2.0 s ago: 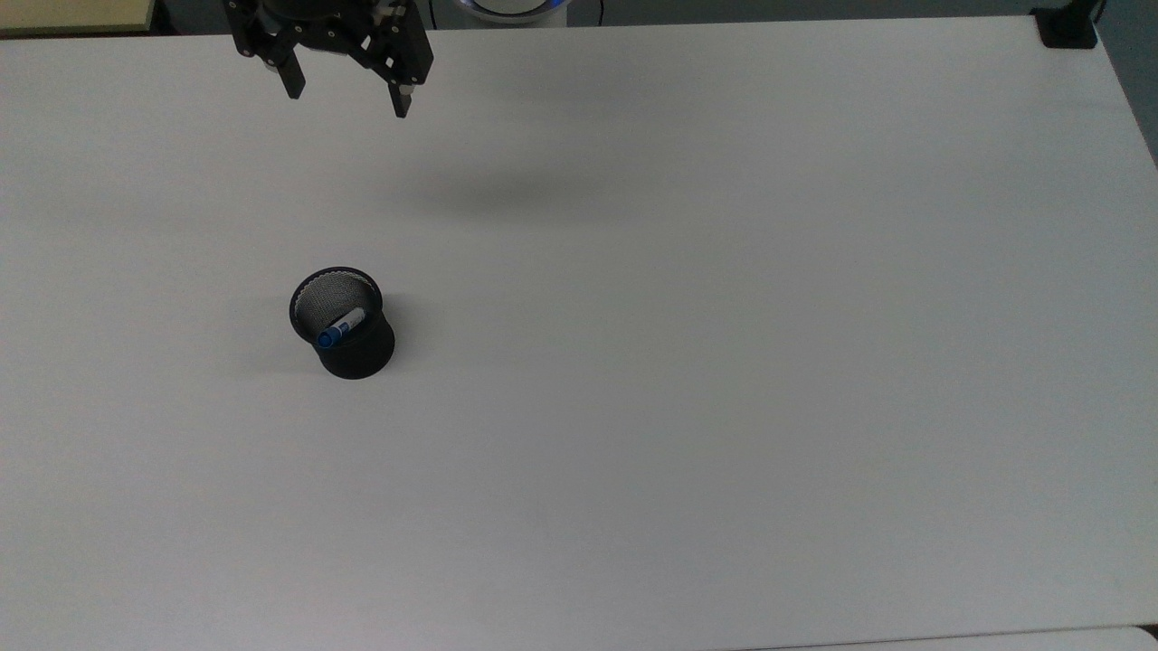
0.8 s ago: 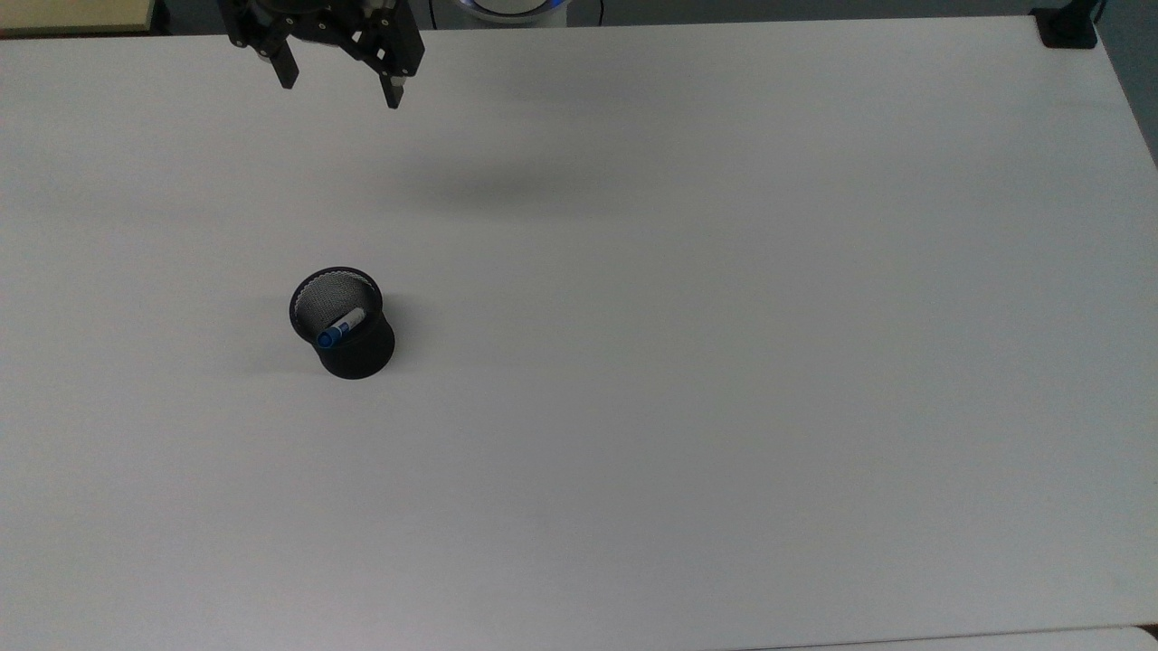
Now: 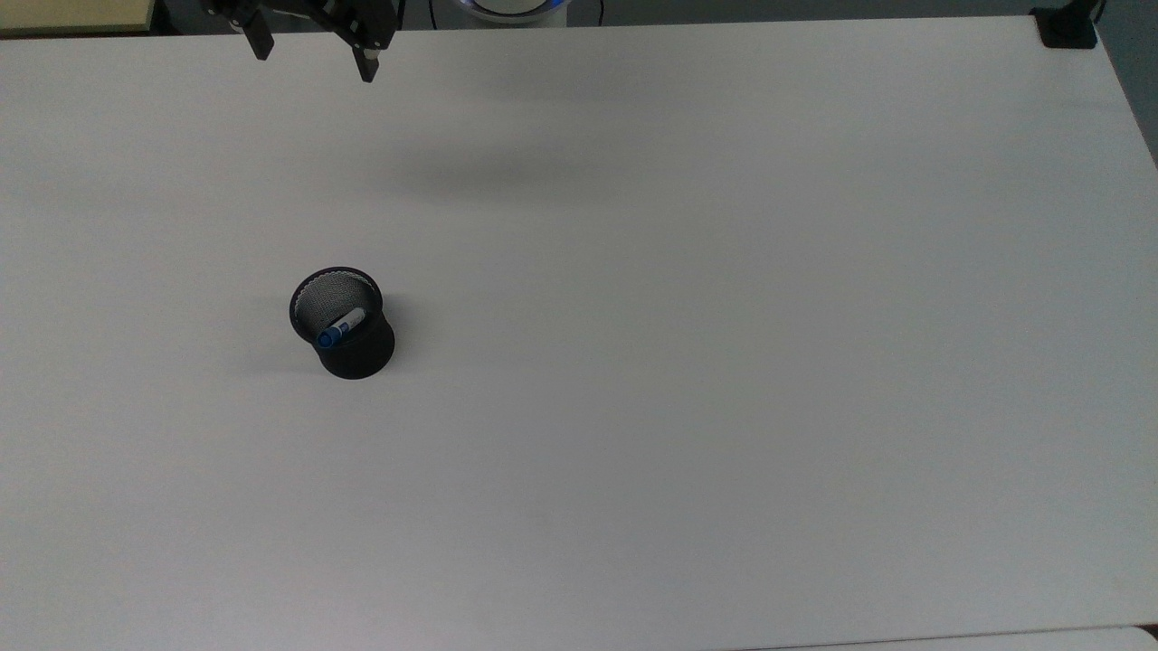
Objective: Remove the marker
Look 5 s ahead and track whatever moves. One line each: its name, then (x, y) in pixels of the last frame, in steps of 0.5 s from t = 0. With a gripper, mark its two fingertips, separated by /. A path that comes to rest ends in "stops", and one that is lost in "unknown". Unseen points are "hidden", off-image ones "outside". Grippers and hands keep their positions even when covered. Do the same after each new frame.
gripper: (271, 54)/(367, 74) (273, 54)/(371, 66) (289, 48)/(387, 57) (293, 51)/(390, 61) (295, 58)/(392, 64) (316, 104)/(412, 109) (272, 201)/(366, 211) (237, 284)/(324, 299) (244, 320)/(320, 333) (261, 325)/(338, 337) (299, 337)/(362, 345)

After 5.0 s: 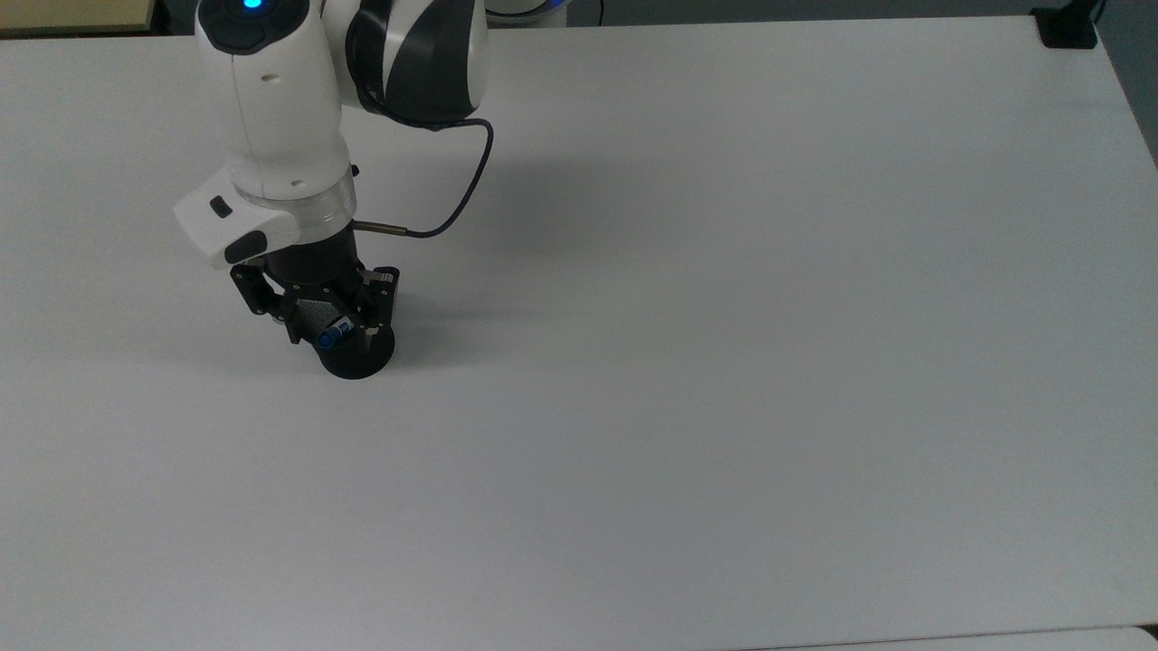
blue and white marker: (346, 325) (344, 325) (339, 322) (298, 294) (283, 223) (345, 160) (441, 162) (527, 198) (545, 227) (554, 256) (545, 273)
gripper: (300, 337)/(363, 345) (323, 345)/(350, 348) (317, 344)/(334, 346) (276, 323)/(295, 326) (236, 237)/(258, 241) (318, 147)/(341, 148) (435, 169)/(455, 168) (526, 227)/(544, 225) (548, 259)/(564, 257) (555, 286)/(573, 284) (546, 294)/(573, 291)

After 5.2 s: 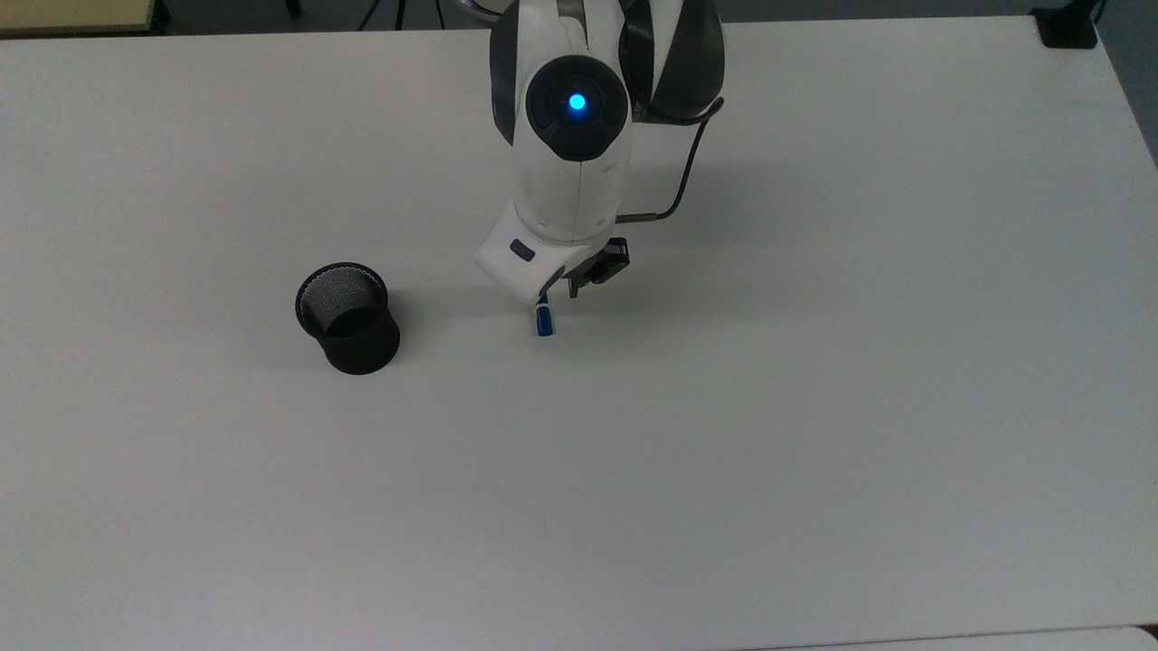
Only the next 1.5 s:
gripper: (546, 294)/(574, 292) (520, 291)/(594, 289) (452, 229)/(541, 234) (377, 149)/(471, 160)

